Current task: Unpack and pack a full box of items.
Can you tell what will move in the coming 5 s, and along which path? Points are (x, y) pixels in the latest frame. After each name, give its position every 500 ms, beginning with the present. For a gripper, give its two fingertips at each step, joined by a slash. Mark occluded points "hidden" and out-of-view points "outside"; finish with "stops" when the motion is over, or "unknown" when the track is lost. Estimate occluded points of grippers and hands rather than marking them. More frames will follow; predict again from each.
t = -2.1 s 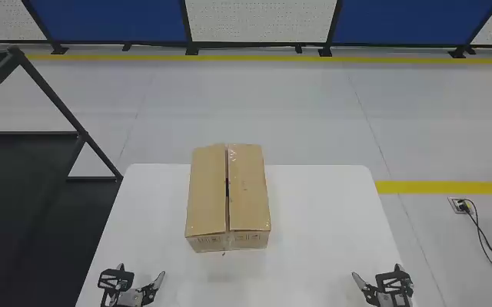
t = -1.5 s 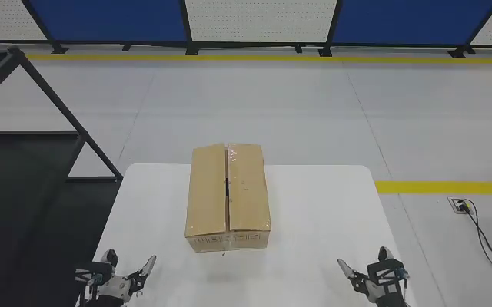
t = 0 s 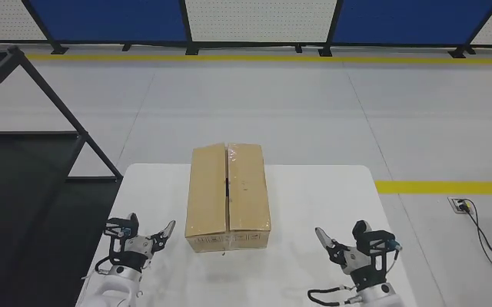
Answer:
brown cardboard box: (228, 200) (228, 200) (234, 200) (238, 200) (242, 200) (243, 200) (243, 200) (244, 201) (245, 203) (252, 211) (259, 219)
robot's left gripper: (130, 216)/(176, 223) (149, 221)/(193, 235) (165, 223)/(208, 242) (187, 219)/(228, 243) (136, 220)/(183, 231) (96, 230)/(147, 231) (95, 231)/(146, 232) (92, 231)/(143, 232) (95, 229)/(146, 230) (100, 226)/(150, 228) (105, 222)/(154, 225)
robot's right gripper: (314, 230)/(361, 223) (303, 238)/(348, 227) (291, 257)/(329, 236) (282, 268)/(313, 245) (271, 267)/(297, 248) (251, 240)/(270, 238) (242, 229)/(257, 230) (243, 223)/(246, 223) (253, 227)/(253, 227) (271, 232)/(272, 232) (281, 248)/(281, 248)

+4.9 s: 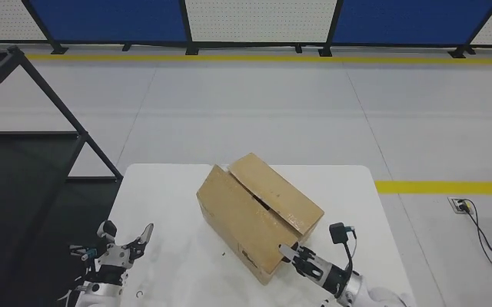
brown cardboard box: (258, 218) (264, 224) (270, 227) (268, 234) (264, 246) (263, 246) (261, 244) (261, 244) (263, 247) (257, 253) (254, 252)
clear packing tape strip: (223, 167) (219, 170) (220, 173) (217, 178) (211, 188) (210, 189) (209, 189) (209, 189) (207, 193) (197, 211) (192, 223)
robot's left gripper: (105, 223)/(154, 225) (104, 220)/(153, 222) (119, 216)/(163, 227) (120, 217)/(164, 228) (142, 213)/(184, 231) (163, 218)/(201, 243) (162, 219)/(200, 244) (157, 209)/(197, 229) (169, 215)/(205, 238) (172, 224)/(209, 250) (168, 231)/(206, 259)
robot's right gripper: (279, 245)/(279, 245) (291, 254)/(292, 254) (304, 256)/(304, 256) (293, 270)/(293, 270) (294, 290)/(294, 290) (294, 289)/(294, 288) (312, 298)/(311, 267) (333, 297)/(331, 269) (322, 263)/(332, 260) (309, 254)/(315, 249) (295, 235)/(306, 231)

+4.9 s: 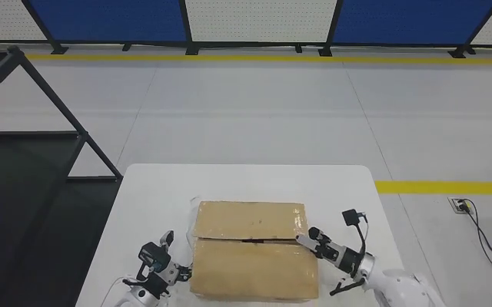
brown cardboard box: (254, 252) (254, 252) (254, 252) (254, 252) (253, 245) (253, 237) (253, 230) stops
clear packing tape strip: (192, 222) (191, 226) (191, 226) (191, 226) (192, 219) (192, 210) (193, 203) stops
robot's left gripper: (169, 230)/(207, 258) (156, 229)/(196, 253) (116, 230)/(160, 243) (101, 231)/(147, 237) (98, 231)/(144, 236) (95, 233)/(140, 236) (119, 228)/(162, 240) (118, 223)/(164, 235) (128, 214)/(167, 221) (141, 220)/(166, 224) (170, 219)/(169, 200)
robot's right gripper: (296, 238)/(306, 234) (318, 246)/(326, 235) outside/(312, 298) outside outside/(252, 301) outside/(247, 283) outside/(250, 287) outside/(266, 290) outside/(270, 289) outside/(272, 286) outside/(272, 286)

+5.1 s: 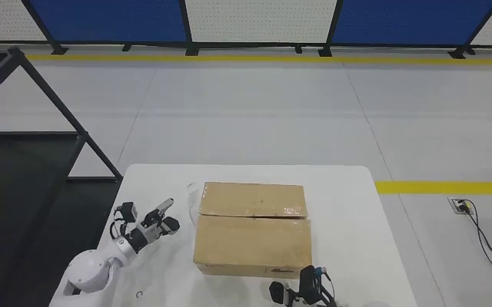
clear packing tape strip: (193, 203) (193, 203) (192, 203) (184, 203) (178, 211) (173, 222) (168, 230) (167, 232) stops
robot's left gripper: (175, 222)/(170, 198) (183, 222)/(176, 194) (198, 212)/(187, 182) (187, 202)/(172, 178) (166, 202)/(150, 186) (161, 222)/(148, 208) (171, 237)/(163, 220) (171, 236)/(161, 216) (173, 248)/(171, 234) (168, 251)/(156, 258) (173, 245)/(152, 251)
robot's right gripper: outside/(272, 286) outside/(272, 286) outside/(272, 286) outside/(272, 286) outside/(272, 286) outside/(272, 286) outside/(272, 286) outside/(272, 286) outside/(274, 283) (297, 302)/(298, 256) (316, 252)/(315, 227)

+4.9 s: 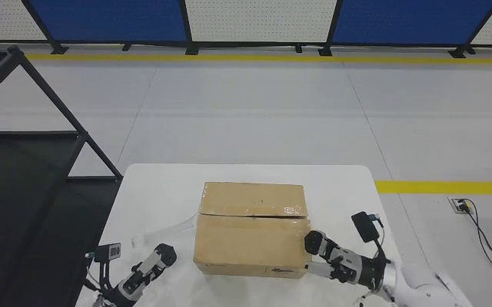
robot's left gripper: (171, 248)/(155, 255) (171, 243)/(136, 246) (171, 243)/(137, 246) (171, 243)/(137, 246) (171, 243)/(137, 246) (171, 243)/(137, 246) (171, 243)/(137, 246) (173, 243)/(138, 246) (169, 241)/(132, 245) stops
robot's right gripper: (307, 270)/(306, 238) (316, 227)/(316, 217) (322, 250)/(305, 229) outside/(294, 282) outside/(296, 296) outside/(290, 292) (308, 231)/(301, 227) (303, 219)/(301, 225) (305, 191)/(300, 212) (289, 168)/(284, 185) (279, 154)/(282, 172)

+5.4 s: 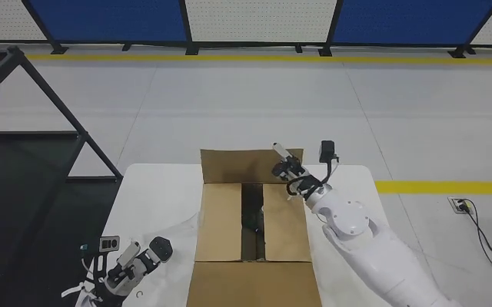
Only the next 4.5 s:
robot's left gripper: (169, 241)/(132, 245) (169, 241)/(132, 245) (169, 241)/(132, 245) (193, 237)/(169, 233) (233, 229)/(244, 217) (257, 229)/(276, 217) (283, 222)/(305, 215) (310, 215)/(336, 209) (319, 222)/(348, 213) (320, 204)/(342, 194)
robot's right gripper: (275, 144)/(278, 167) (270, 143)/(278, 171) (276, 134)/(277, 159) (320, 164)/(301, 178) (345, 197)/(321, 208) (349, 210)/(326, 220) (348, 230)/(321, 230) (402, 261)/(351, 242) (399, 254)/(357, 246) (366, 234)/(341, 242)

